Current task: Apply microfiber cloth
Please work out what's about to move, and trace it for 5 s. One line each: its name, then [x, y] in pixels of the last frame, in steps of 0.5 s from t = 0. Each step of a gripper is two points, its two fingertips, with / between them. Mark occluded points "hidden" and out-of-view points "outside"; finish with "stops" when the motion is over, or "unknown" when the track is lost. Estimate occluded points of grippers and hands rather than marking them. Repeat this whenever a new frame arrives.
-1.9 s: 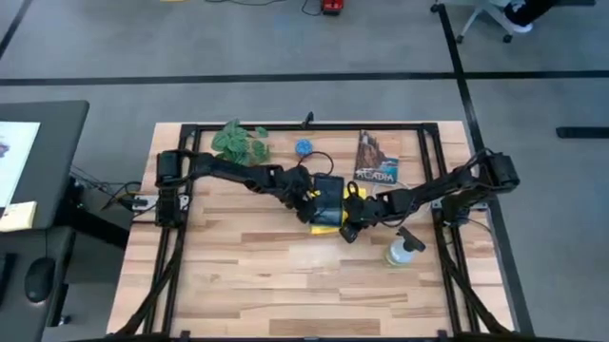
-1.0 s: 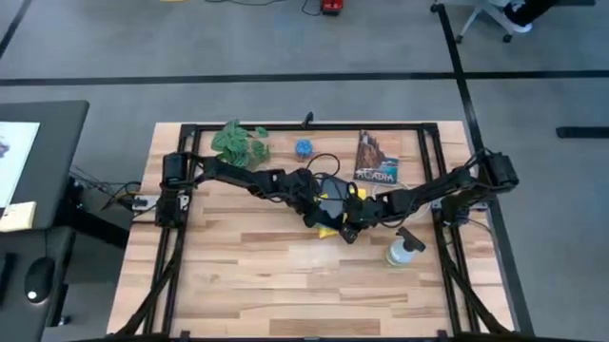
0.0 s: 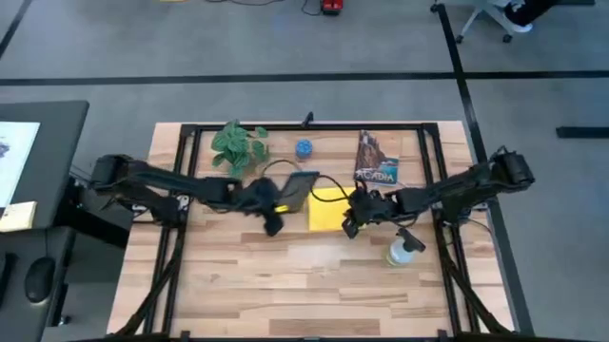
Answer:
tablet with blue edge: [296, 192] [271, 189] [263, 197] [269, 206] [273, 209] [266, 202] stops
yellow microfiber cloth: [335, 209] [314, 215] [287, 231] [298, 234] [315, 235] [319, 236] [318, 236] [312, 237] [301, 240] [301, 244] [302, 246]
left gripper: [292, 197]/[290, 200] [263, 197]/[262, 201] [252, 206]/[252, 210] [263, 220]/[261, 222] [267, 226]/[265, 227] [261, 218]/[258, 219] stops
right gripper: [343, 216]/[343, 211] [316, 217]/[316, 212] [290, 230]/[290, 225] [300, 227]/[301, 223] [306, 228]/[308, 224] [315, 235]/[316, 225] [318, 236]/[323, 221] [306, 239]/[314, 221] [298, 245]/[301, 230] [303, 256]/[303, 251] [304, 257]/[302, 250]

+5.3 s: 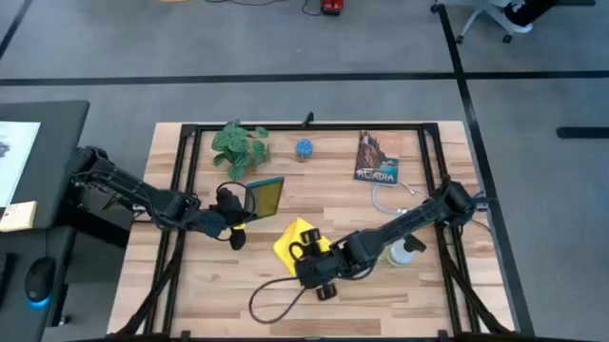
tablet with blue edge: [264, 199] [263, 199] [263, 199] [263, 199] [263, 199] [263, 199] [263, 199] [263, 199] [261, 197] [254, 191] [248, 187]
yellow microfiber cloth: [303, 247] [304, 251] [304, 252] [304, 255] [303, 259] [302, 261] [301, 258] [298, 257] [296, 253] [315, 256] [314, 219]
left gripper: [259, 216]/[256, 216] [258, 216]/[255, 216] [258, 216]/[255, 216] [258, 216]/[255, 216] [258, 216]/[255, 216] [258, 216]/[255, 216] [258, 216]/[255, 216] [258, 216]/[255, 216] [256, 214]/[253, 214] [250, 208]/[247, 208] [245, 204]/[242, 204]
right gripper: [306, 258]/[304, 250] [303, 265]/[300, 248] [301, 264]/[298, 250] [299, 264]/[296, 253] [296, 265]/[294, 257] [298, 268]/[296, 262] [303, 268]/[301, 263] [313, 270]/[311, 265] [312, 258]/[312, 253] [313, 242]/[313, 238] [311, 227]/[312, 222]

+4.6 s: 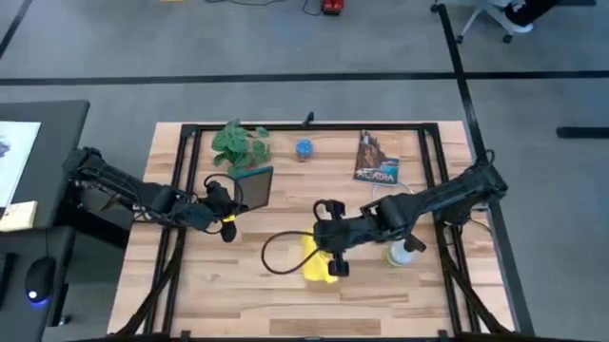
tablet with blue edge: [252, 190] [247, 187] [246, 185] [246, 184] [251, 186] [256, 188] [271, 199] [284, 209] stops
yellow microfiber cloth: [320, 256] [313, 210] [320, 239] [322, 251] [306, 246] [287, 238] [279, 235] stops
left gripper: [248, 207]/[245, 207] [244, 203]/[242, 203] [244, 202]/[241, 202] [244, 201]/[241, 201] [248, 203]/[245, 203] [254, 206]/[251, 206] [266, 216]/[264, 215] [277, 223]/[275, 221] stops
right gripper: [313, 239]/[313, 235] [311, 224]/[312, 219] [317, 257]/[319, 252] [310, 261]/[312, 256] [296, 249]/[298, 241] [282, 235]/[284, 225] [306, 244]/[306, 232] [364, 260]/[367, 237] [386, 257]/[383, 231] [391, 241]/[398, 225] [394, 241]/[401, 228]

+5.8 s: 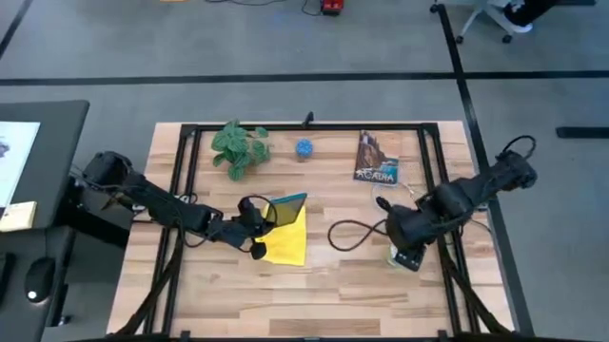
tablet with blue edge: [285, 211] [285, 211] [285, 210] [285, 210] [285, 209] [285, 207] [287, 200] [287, 190] stops
clear spray bottle: [402, 249] [398, 254] [351, 256] [347, 257] [343, 258] [341, 258] [341, 258] [337, 256] [331, 256] [327, 253] [326, 243]
left gripper: [278, 224]/[276, 222] [278, 224]/[276, 222] [278, 224]/[276, 222] [278, 224]/[276, 222] [278, 224]/[276, 222] [279, 223]/[277, 221] [282, 217]/[280, 216] [285, 208]/[283, 208] stops
right gripper: [399, 241]/[406, 232] [395, 246]/[402, 237] [346, 247]/[355, 238] [358, 258]/[366, 244] [371, 270]/[377, 249] [372, 273]/[378, 251] [357, 262]/[363, 245] [337, 258]/[345, 239] [334, 269]/[336, 246] [327, 264]/[331, 238] [321, 250]/[330, 223]

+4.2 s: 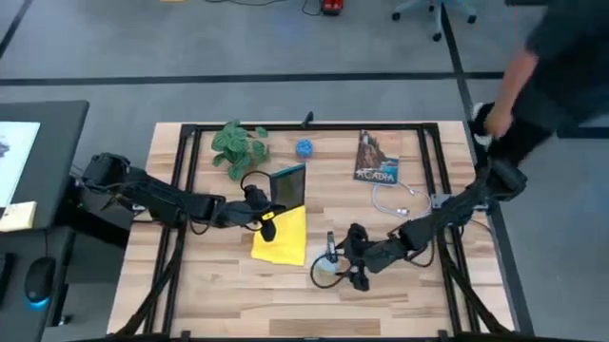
clear spray bottle: [328, 256] [326, 250] [326, 238] [325, 240] [328, 243] [331, 254] [330, 253] [329, 250] [332, 248] [329, 249] [327, 245]
right gripper: [333, 274]/[332, 248] [324, 258]/[330, 231] [320, 244]/[329, 218] [317, 244]/[324, 220] [320, 246]/[323, 224] [326, 260]/[323, 238] [326, 259]/[324, 237] [324, 256]/[323, 231] [329, 250]/[331, 223] [343, 284]/[341, 255] [337, 275]/[338, 247]

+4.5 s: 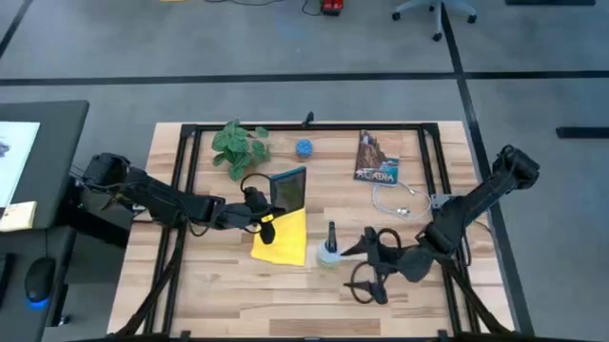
tablet with blue edge: [287, 192] [287, 192] [287, 193] [287, 193] [287, 193] [287, 193] [287, 195] [286, 200] [284, 205] stops
clear spray bottle: [329, 249] [327, 245] [324, 241] [322, 237] [322, 241] [324, 244] [324, 251] [326, 258] [327, 265] stops
left gripper: [285, 210]/[283, 210] [285, 210]/[282, 210] [285, 211]/[282, 211] [285, 211]/[282, 211] [285, 211]/[282, 211] [285, 211]/[282, 211] [284, 213]/[281, 213] [283, 218]/[280, 217] [281, 222]/[279, 221] stops
right gripper: [343, 284]/[341, 255] [337, 275]/[338, 247] [332, 266]/[336, 240] [326, 256]/[334, 233] [320, 248]/[325, 224] [317, 244]/[320, 226] [319, 245]/[322, 234] [320, 255]/[328, 243] [321, 266]/[333, 251] [324, 276]/[339, 258] [342, 278]/[351, 253]

